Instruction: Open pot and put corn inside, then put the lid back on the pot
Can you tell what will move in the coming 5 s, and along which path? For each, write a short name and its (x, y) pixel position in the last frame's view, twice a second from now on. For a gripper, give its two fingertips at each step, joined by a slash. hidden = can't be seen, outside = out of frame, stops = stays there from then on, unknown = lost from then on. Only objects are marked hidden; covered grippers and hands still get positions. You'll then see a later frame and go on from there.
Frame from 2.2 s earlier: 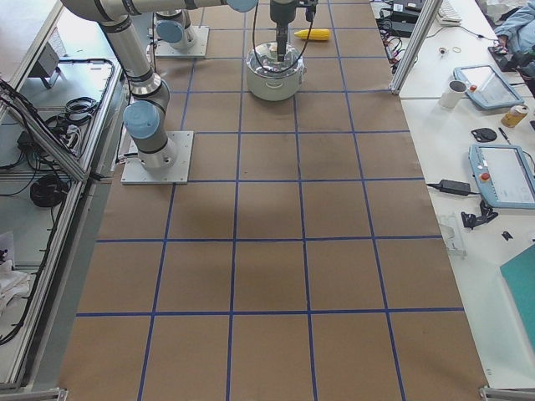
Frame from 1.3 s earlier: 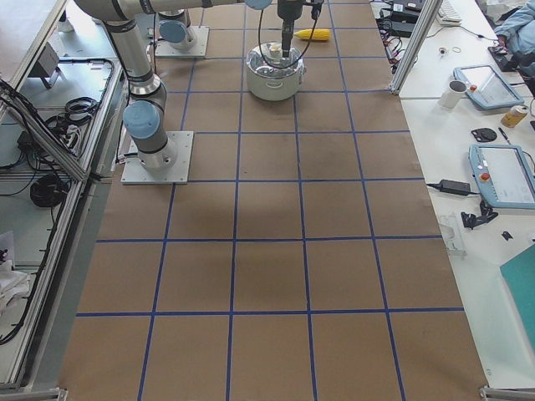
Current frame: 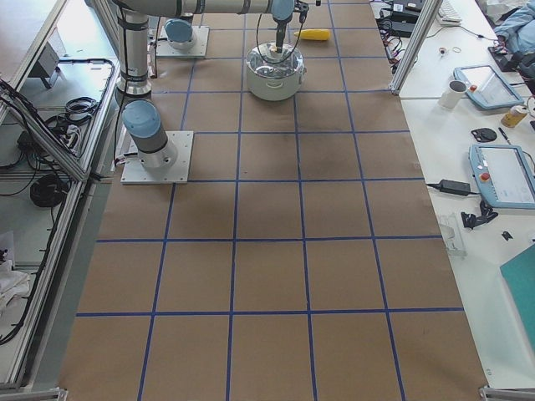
glass pot lid: (274, 60) (274, 60) (274, 60) (276, 51) (276, 48) (273, 56) stops
yellow corn cob: (313, 34) (313, 34) (313, 34) (313, 34) (313, 23) (311, 10) (303, 16) (290, 30) (283, 41) (275, 52) (271, 59)
robot's left gripper: (317, 6)/(318, 15) (316, 20)/(317, 28) (316, 28)/(317, 37) (317, 33)/(318, 39) (317, 28)/(318, 32) (315, 8)/(316, 12) (313, 12)/(314, 15) (298, 29)/(299, 32) (279, 47)/(280, 51) (274, 55)/(275, 59) (275, 60)/(275, 64)
robot's right gripper: (280, 44)/(278, 56) (278, 47)/(276, 58) (278, 50)/(276, 57) (280, 42)/(279, 49) (279, 36)/(278, 44) (277, 41)/(277, 50) (275, 45)/(275, 54) stops

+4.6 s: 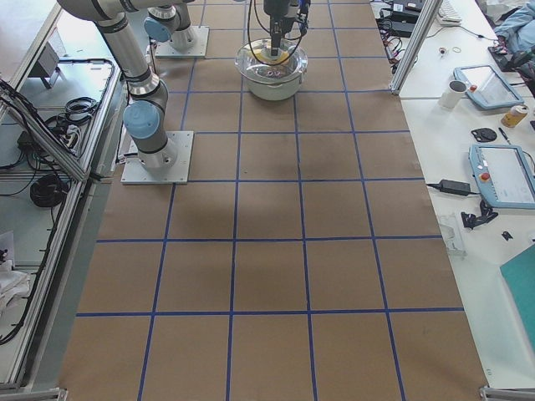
yellow corn cob: (273, 55) (271, 61) (272, 65) (274, 69) stops
robot's left gripper: (274, 56)/(275, 60) (275, 62)/(275, 66) (274, 64)/(275, 68) (275, 53)/(277, 64) (276, 30)/(277, 42) outside/(291, 8) outside outside stops
robot's right gripper: (275, 46)/(275, 54) (275, 46)/(275, 54) (275, 46)/(275, 54) (275, 46)/(275, 54) (275, 45)/(275, 54) (276, 44)/(276, 53) (280, 37)/(279, 45) (278, 37)/(277, 44) (276, 40)/(275, 47) (276, 44)/(275, 50) (276, 46)/(275, 52)

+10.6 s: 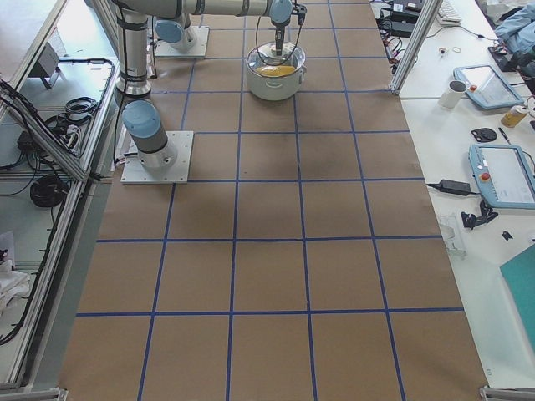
robot's right gripper: (280, 50)/(279, 56) (281, 50)/(280, 56) (281, 50)/(279, 57) (281, 47)/(280, 54) (279, 47)/(278, 54) (278, 50)/(276, 56) (279, 51)/(277, 57) (279, 50)/(277, 58) (282, 38)/(279, 52) (279, 34)/(278, 50) (280, 41)/(280, 57)

